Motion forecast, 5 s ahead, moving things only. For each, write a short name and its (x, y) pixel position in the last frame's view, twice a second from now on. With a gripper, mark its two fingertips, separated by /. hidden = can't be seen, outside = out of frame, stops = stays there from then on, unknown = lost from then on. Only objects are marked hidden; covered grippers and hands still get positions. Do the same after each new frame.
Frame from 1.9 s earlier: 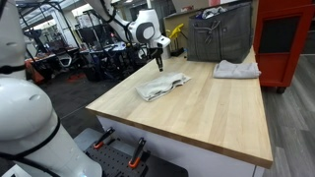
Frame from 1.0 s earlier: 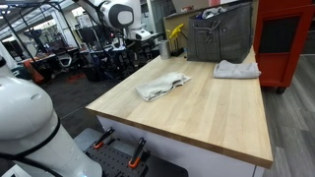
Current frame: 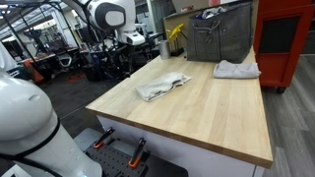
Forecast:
gripper: (129, 77)/(130, 70) (124, 83)/(129, 75) (128, 88)/(136, 80) (132, 93)/(141, 85) (133, 94)/(141, 86) (134, 95)/(144, 87) (136, 99)/(146, 90) (141, 97)/(147, 91) (144, 94)/(146, 93) (137, 94)/(138, 93) (143, 84)/(144, 83)

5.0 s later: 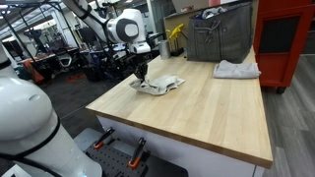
off-white cloth: (157, 85) (159, 83) (161, 82) (163, 80) (164, 78) (164, 77) (165, 79) (166, 80) stops
gripper: (143, 84)/(144, 83) (156, 81)/(156, 80) (156, 76)/(157, 76) (157, 73)/(157, 73) (159, 71)/(159, 70) (161, 67)/(162, 66) (163, 69)/(163, 69) (166, 70)/(167, 69) (166, 69)/(172, 65) (151, 73)/(160, 68) (152, 81)/(157, 77)

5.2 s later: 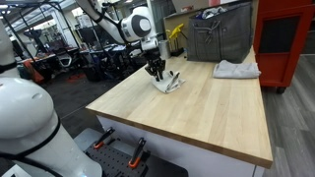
gripper: (158, 81)/(162, 79) (167, 78)/(167, 78) (169, 76)/(169, 76) (172, 79)/(172, 79) (175, 81)/(175, 81) (174, 82)/(174, 81) (174, 81)/(174, 81) (170, 77)/(170, 77) (158, 73)/(158, 72) (146, 80)/(147, 80) (144, 85)/(149, 82)

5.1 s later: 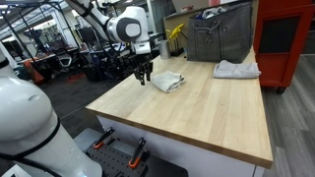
off-white cloth: (168, 82) (168, 82) (168, 82) (168, 82) (168, 82) (168, 82) (168, 82) (169, 81) (175, 81) (190, 82) (208, 84)
gripper: (144, 85)/(149, 81) (140, 81)/(149, 74) (141, 83)/(150, 76) (153, 80)/(165, 73) (160, 85)/(172, 79) (164, 86)/(176, 81) (165, 87)/(175, 82) (170, 84)/(174, 82) (178, 84)/(180, 83) (194, 85)/(196, 84) (216, 88)/(217, 86)

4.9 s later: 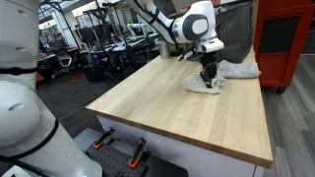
off-white cloth: (203, 84) (222, 85) (225, 85) stops
gripper: (210, 88)/(212, 86) (230, 90)/(231, 88) (239, 90)/(240, 88) (235, 92)/(236, 85) (225, 91)/(226, 82) (217, 87)/(220, 77) (193, 77)/(197, 67) (167, 62)/(168, 54) (152, 56)/(148, 52) (161, 48)/(151, 49) (167, 32)/(153, 37)

